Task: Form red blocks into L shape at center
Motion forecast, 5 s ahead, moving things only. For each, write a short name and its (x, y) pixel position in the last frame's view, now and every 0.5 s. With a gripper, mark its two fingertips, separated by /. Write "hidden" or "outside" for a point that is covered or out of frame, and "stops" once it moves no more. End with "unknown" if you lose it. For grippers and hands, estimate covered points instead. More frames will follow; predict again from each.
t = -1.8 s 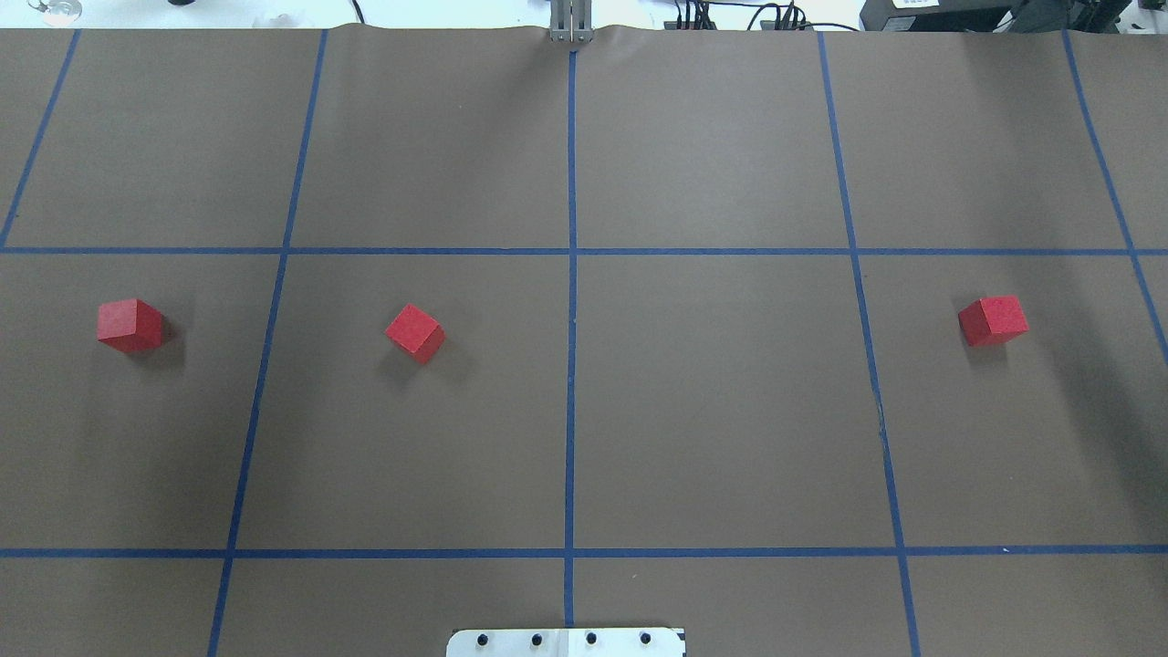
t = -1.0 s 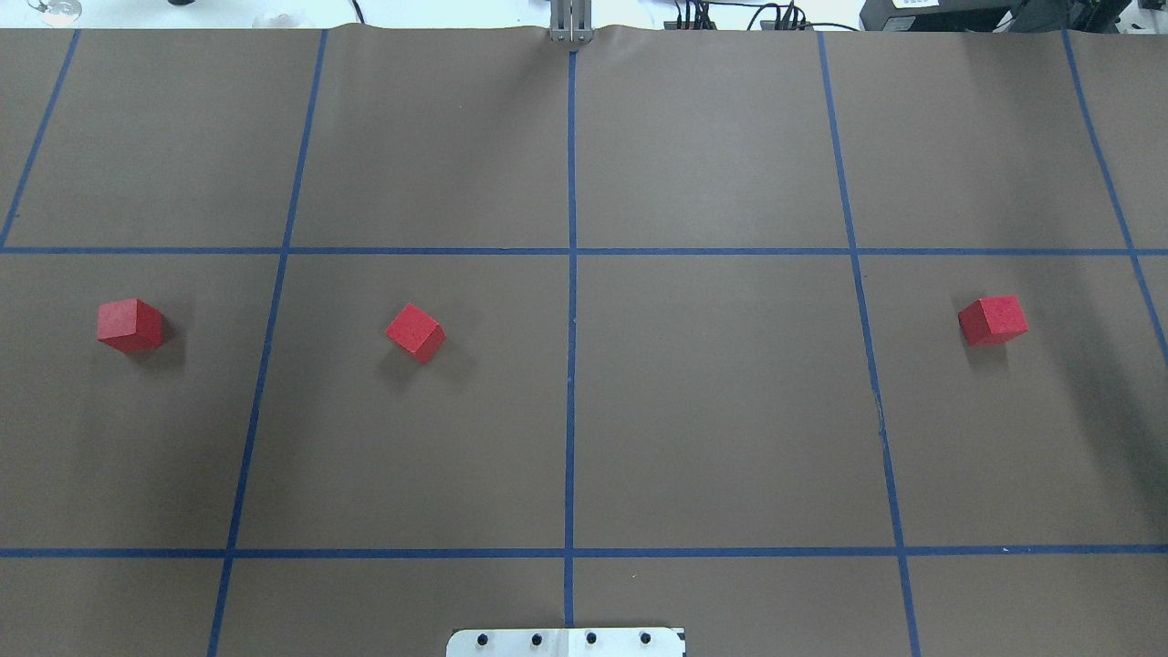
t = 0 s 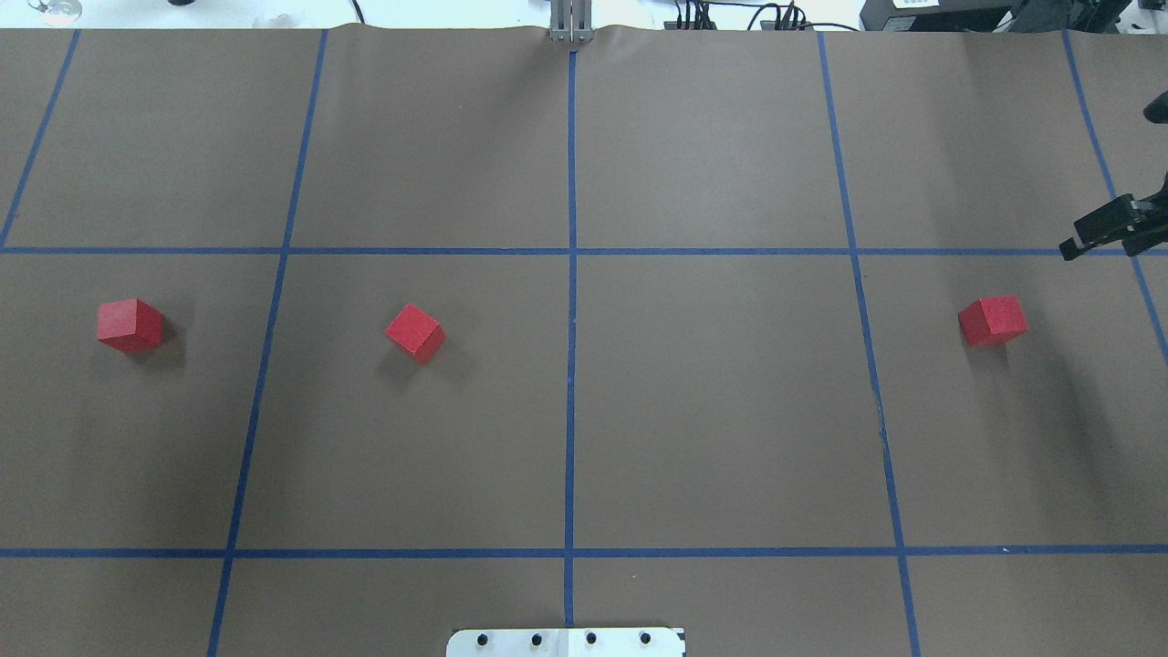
red cube: (993, 321) (993, 321) (993, 321) (993, 321) (984, 315) (918, 293) (746, 315) (601, 337) (571, 358) (571, 374) (575, 377)
robot's right gripper: (1068, 252)/(1127, 248) (998, 298)/(1058, 293) (984, 313)/(1045, 306) (980, 322)/(1039, 313) (975, 317)/(1010, 312) (907, 286)/(942, 284) (713, 294)/(752, 300) (574, 331)/(615, 338) (552, 350)/(591, 356) (555, 367)/(594, 372) (558, 374)/(597, 377)

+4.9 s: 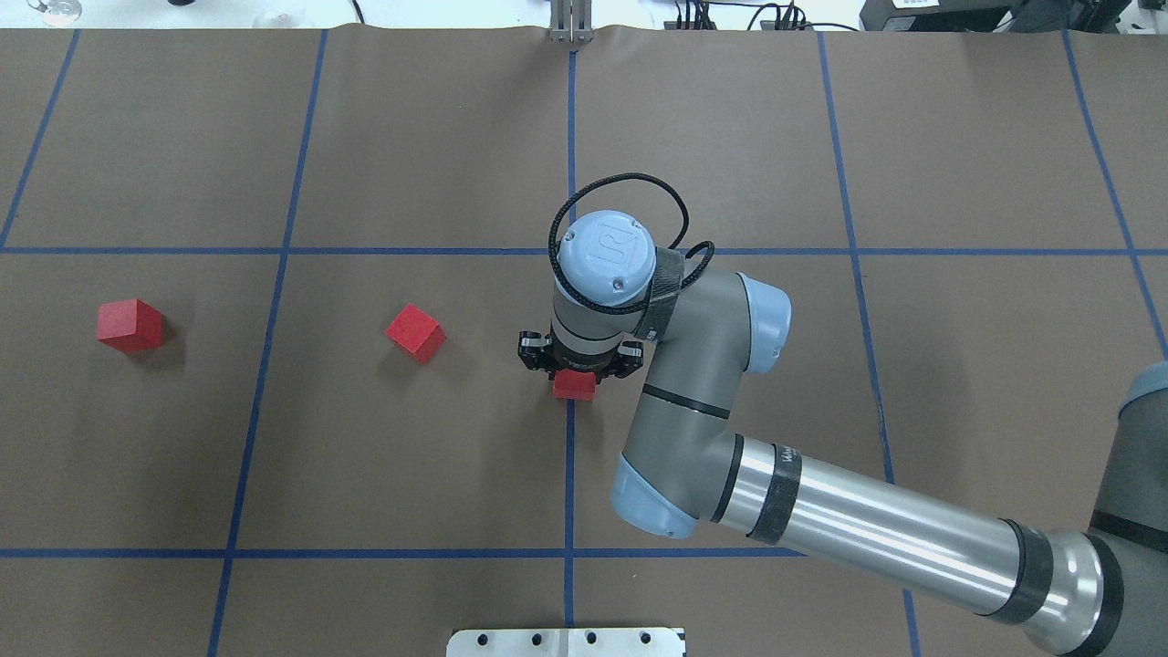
red cube: (414, 334) (414, 334) (414, 334) (414, 334) (414, 334) (414, 334) (415, 334) (417, 332) (419, 331) (432, 326) (471, 313)
robot's left gripper: outside outside outside outside/(17, 241) (178, 257)/(245, 248) (316, 283)/(374, 299) (357, 314)/(407, 343) (378, 314)/(429, 345) (394, 312)/(438, 339) (411, 314)/(443, 331) (452, 298)/(491, 304)
robot's right gripper: (557, 373)/(596, 377) (556, 372)/(595, 375) (541, 366)/(608, 370) (626, 325)/(695, 332) (747, 303)/(815, 305) (779, 301)/(847, 302) (787, 299)/(855, 300) stops

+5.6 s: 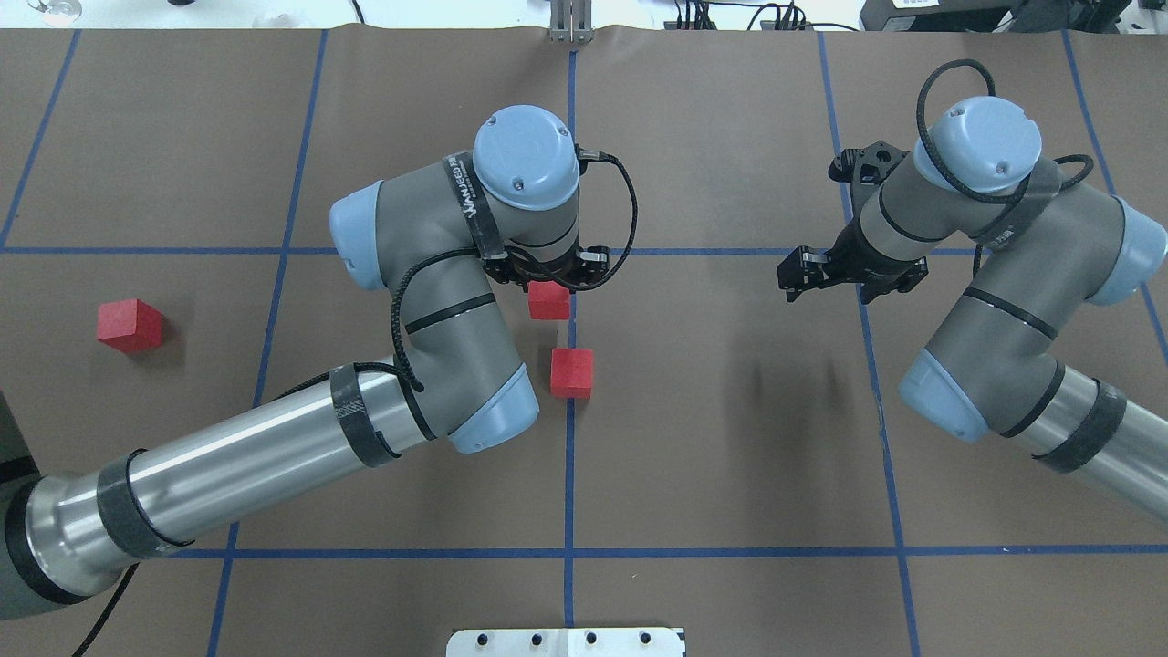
red cube: (549, 299) (562, 321) (569, 335) (568, 339) (568, 342) stops
robot's left gripper: (531, 286)/(570, 287) (549, 312)/(588, 313) (551, 320)/(590, 321) (547, 323)/(585, 324) (548, 327)/(587, 328) (550, 331)/(589, 332) (551, 336)/(590, 337) (550, 338)/(591, 340) (536, 339)/(603, 342) (477, 327)/(547, 332) (273, 301)/(345, 308)
robot's right gripper: (793, 295)/(861, 297) (794, 294)/(862, 296) (794, 294)/(862, 295) (794, 294)/(862, 295) (795, 294)/(863, 296) (794, 294)/(862, 295) (794, 294)/(862, 295) (794, 292)/(862, 293) (794, 287)/(863, 289) (801, 276)/(869, 279) (806, 270)/(875, 273)

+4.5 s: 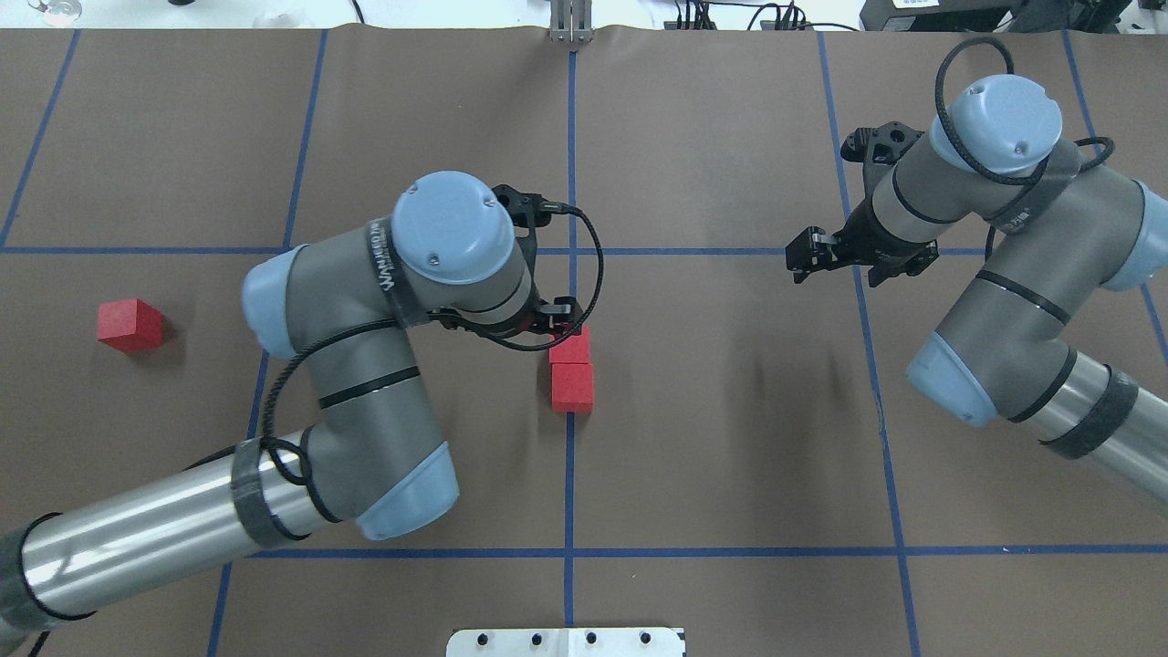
red cube: (130, 325) (130, 325) (130, 325) (130, 325) (130, 325) (130, 326) (130, 327) (146, 322) (199, 303) (303, 287) (424, 308)
robot's left gripper: (484, 327)/(554, 332) (283, 302)/(354, 309) (106, 283)/(181, 289) (68, 301)/(139, 296) (72, 311)/(139, 300) (81, 310)/(144, 297) (102, 309)/(141, 301) (121, 304)/(159, 296) (167, 283)/(203, 269) (270, 283)/(299, 256) (403, 309)/(422, 276)

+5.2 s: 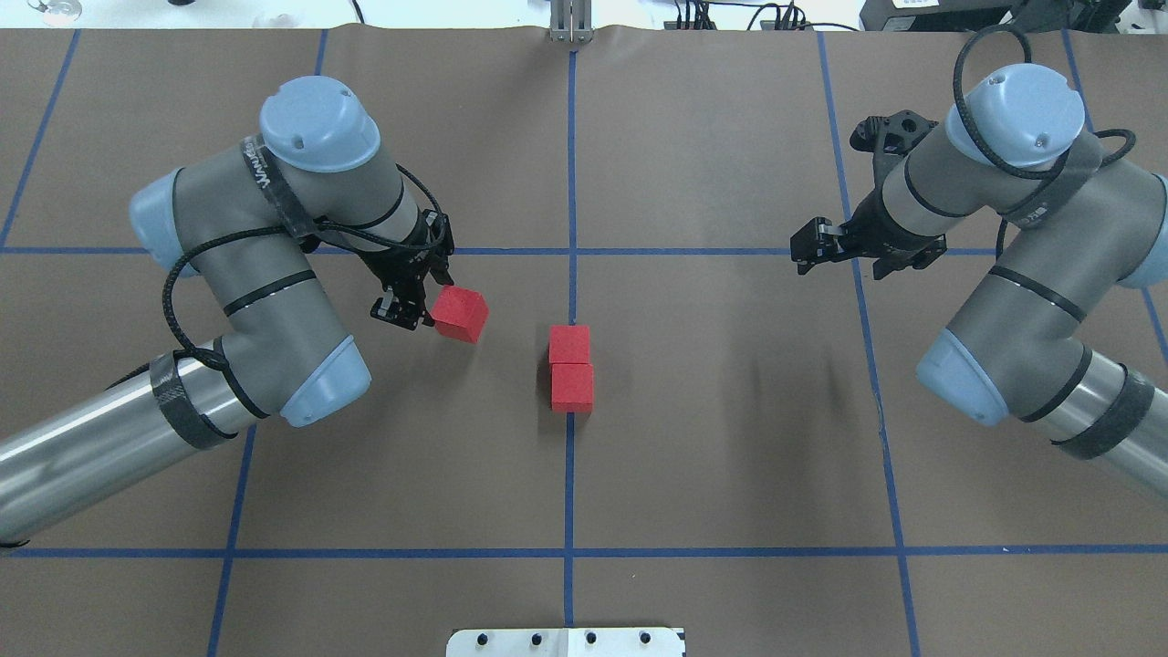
red cube: (458, 314) (510, 321) (518, 322) (519, 324) (519, 326) (521, 329) (518, 339) (518, 345) stops
robot's left gripper: (426, 319)/(443, 285) (486, 331)/(496, 296) (495, 334)/(502, 299) (496, 335)/(501, 301) (495, 338)/(500, 303) (497, 342)/(501, 307) (494, 353)/(498, 317) (494, 358)/(499, 323) stops

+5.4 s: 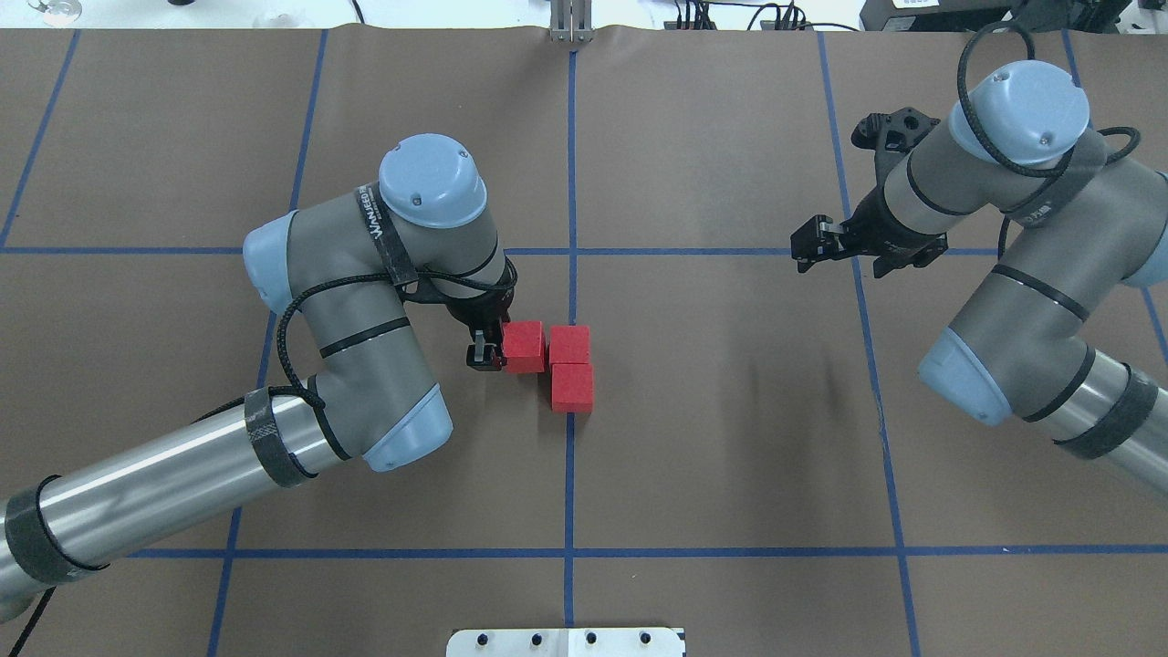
robot's left gripper: (500, 361)/(503, 325) (503, 367)/(506, 331) (505, 367)/(509, 332) (505, 367)/(509, 332) (505, 378)/(512, 315) (487, 382)/(505, 316) (456, 421)/(480, 357) (462, 437)/(487, 374) (480, 432)/(503, 370) stops

